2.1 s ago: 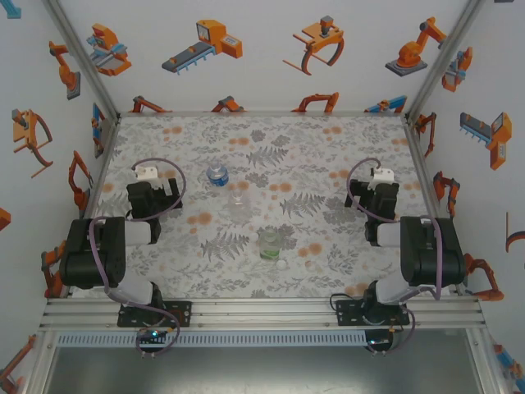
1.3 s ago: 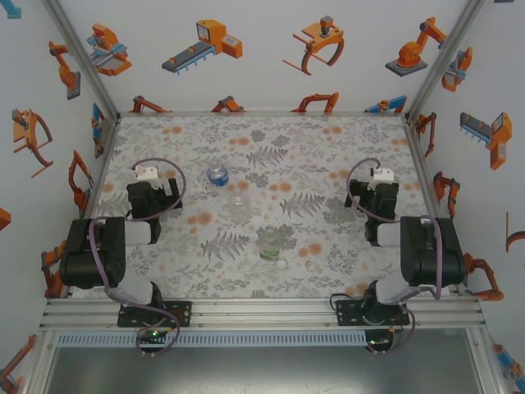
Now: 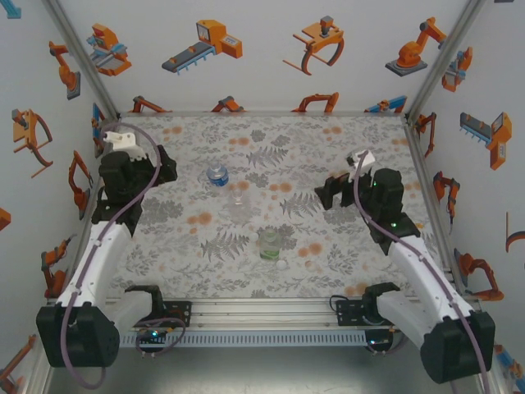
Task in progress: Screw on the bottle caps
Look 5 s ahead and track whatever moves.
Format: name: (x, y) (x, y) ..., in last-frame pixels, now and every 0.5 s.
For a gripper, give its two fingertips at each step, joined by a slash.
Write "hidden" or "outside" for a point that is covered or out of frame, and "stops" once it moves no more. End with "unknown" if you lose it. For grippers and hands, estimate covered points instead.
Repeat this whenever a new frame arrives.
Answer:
clear bottle with green label: (270, 245) (270, 245) (270, 245) (268, 244) (272, 219) (267, 207) (262, 195) (264, 192) (264, 191) (249, 182) (228, 168)
robot's left gripper: (140, 156)/(169, 150) (167, 162)/(191, 163) (174, 166)/(197, 168) (173, 164)/(196, 167) (188, 163)/(207, 170) (241, 174)/(244, 206) (270, 181)/(267, 211) (276, 187)/(273, 209) (277, 191)/(274, 208) (261, 182)/(261, 199) (235, 168)/(240, 183)
robot's right gripper: (318, 177)/(343, 166) (280, 232)/(291, 207) (261, 245)/(266, 218) (259, 242)/(263, 225) (263, 213)/(271, 199) (263, 194)/(268, 177) (257, 193)/(259, 175) (258, 188)/(261, 170) (258, 188)/(262, 170) (272, 190)/(283, 163) (286, 191)/(304, 180)

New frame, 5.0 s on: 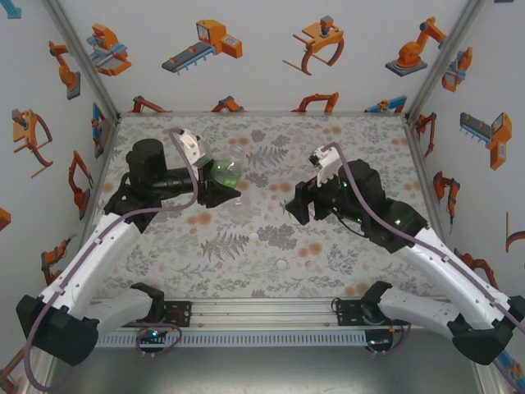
clear bottle with green label: (228, 168) (219, 167) (217, 169) (216, 170) (215, 170) (215, 170) (216, 170) (217, 170) (217, 171) stops
translucent bottle cap: (311, 266) (311, 266) (311, 266) (311, 266) (311, 266) (311, 266) (311, 266) (311, 265) (312, 264) (309, 260) (306, 256)
robot's left gripper: (235, 168)/(239, 182) (224, 163)/(230, 177) (223, 168)/(229, 182) (222, 167)/(228, 181) (223, 167)/(228, 181) (223, 167)/(228, 181) (224, 168)/(229, 181) (225, 168)/(230, 181) stops
robot's right gripper: (287, 191)/(304, 181) (298, 219)/(318, 217) (308, 238)/(323, 240) (304, 245)/(318, 246) (302, 249)/(315, 250) (303, 251)/(316, 251) (309, 253)/(322, 254) (308, 253)/(320, 254) (311, 248)/(324, 249) (307, 243)/(319, 243) (304, 240)/(314, 241)

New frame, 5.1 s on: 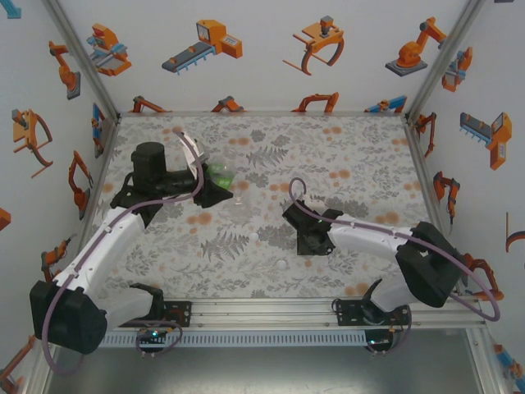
clear bottle with green label: (221, 171) (244, 176) (246, 176) (246, 178) (240, 177) stops
translucent bottle cap: (305, 255) (298, 229) (296, 228) (295, 227) (294, 229) (294, 230) stops
robot's left gripper: (227, 171)/(232, 183) (249, 179)/(254, 187) (250, 176)/(257, 182) (251, 177)/(258, 185) (245, 176)/(252, 185) stops
robot's right gripper: (303, 239)/(312, 240) (294, 215)/(303, 215) (290, 215)/(300, 215) (290, 213)/(303, 213) (289, 215)/(301, 215) (288, 216)/(300, 216) stops

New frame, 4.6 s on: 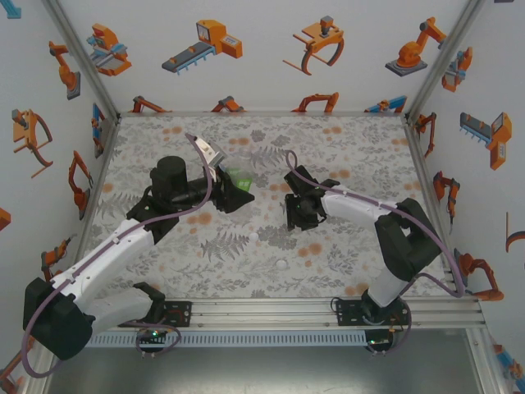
clear bottle with green label: (240, 177) (240, 177) (240, 175) (241, 172) (234, 176) (231, 180) (232, 182) (232, 184) (234, 187) (238, 205) (247, 218)
translucent bottle cap: (294, 231) (296, 234) (303, 236) (309, 238) (299, 232) (294, 233) (294, 236) (296, 234) (297, 229) (292, 216) (288, 215)
robot's left gripper: (245, 175)/(252, 184) (245, 175)/(252, 184) (246, 176)/(253, 184) (246, 173)/(253, 181) (236, 176)/(245, 183) (235, 177)/(244, 184) (235, 181)/(244, 188) (235, 182)/(244, 189) (235, 186)/(244, 195) (246, 203)/(248, 219) (260, 215)/(258, 232)
robot's right gripper: (289, 216)/(301, 216) (290, 220)/(301, 220) (288, 219)/(292, 220) (308, 222)/(318, 226) (299, 213)/(312, 214) (289, 221)/(302, 221) (290, 223)/(301, 223) (290, 223)/(301, 223) (292, 213)/(302, 212) (288, 193)/(297, 187) (282, 214)/(284, 201)

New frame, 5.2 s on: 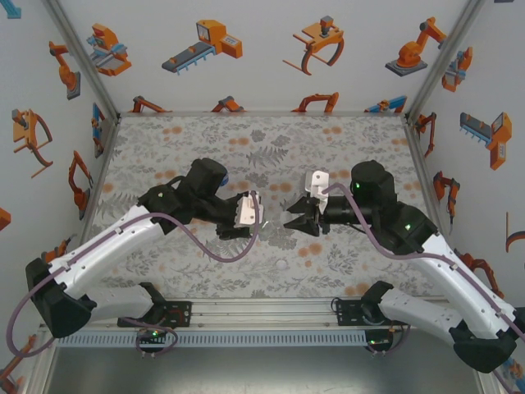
clear bottle with green label: (251, 222) (254, 225) (257, 227) (258, 227) (259, 231) (262, 236) (262, 240) (261, 241) (257, 235) (254, 228) (256, 223)
translucent bottle cap: (286, 218) (285, 222) (285, 222) (283, 222) (284, 226) (284, 231) (283, 235) (282, 238) (278, 234) (274, 227) (274, 219)
robot's left gripper: (263, 216)/(260, 234) (264, 221)/(261, 238) (267, 221)/(264, 238) (267, 223)/(264, 240) (267, 228)/(263, 245) (269, 236)/(263, 251) (268, 244)/(262, 256) (267, 247)/(260, 259) (264, 236)/(260, 252) (262, 229)/(260, 245) (265, 219)/(264, 235)
robot's right gripper: (281, 218)/(282, 205) (280, 222)/(281, 209) (281, 224)/(282, 210) (279, 224)/(279, 211) (278, 230)/(277, 216) (279, 237)/(277, 222) (280, 247)/(276, 233) (278, 252)/(274, 239) (269, 238)/(269, 225) (269, 214)/(275, 212) (281, 203)/(286, 210)

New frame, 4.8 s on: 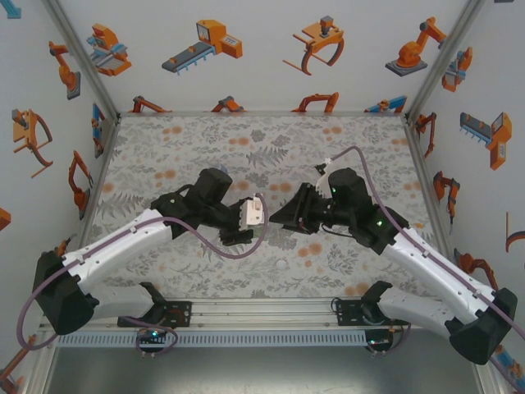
clear bottle with green label: (254, 224) (258, 221) (261, 219) (262, 219) (262, 220) (263, 220) (266, 224) (270, 230) (269, 227) (266, 222) (266, 218)
translucent bottle cap: (272, 221) (276, 217) (280, 215) (281, 215) (282, 215) (283, 215) (289, 219) (291, 223) (289, 220) (286, 215) (285, 211)
robot's left gripper: (262, 221)/(262, 237) (270, 216)/(269, 233) (272, 214)/(272, 230) (271, 215)/(271, 230) (271, 215)/(271, 231) (271, 215)/(271, 231) (278, 220)/(276, 236) (279, 225)/(275, 241) (279, 229)/(275, 245) (274, 221)/(274, 236) (274, 215)/(274, 231)
robot's right gripper: (277, 205)/(282, 210) (284, 199)/(292, 209) (293, 194)/(307, 202) (291, 196)/(300, 203) (290, 196)/(297, 202) (290, 195)/(296, 199) (287, 211)/(290, 201) (290, 227)/(288, 213) (290, 232)/(288, 218) (288, 204)/(293, 199) (295, 195)/(300, 201)

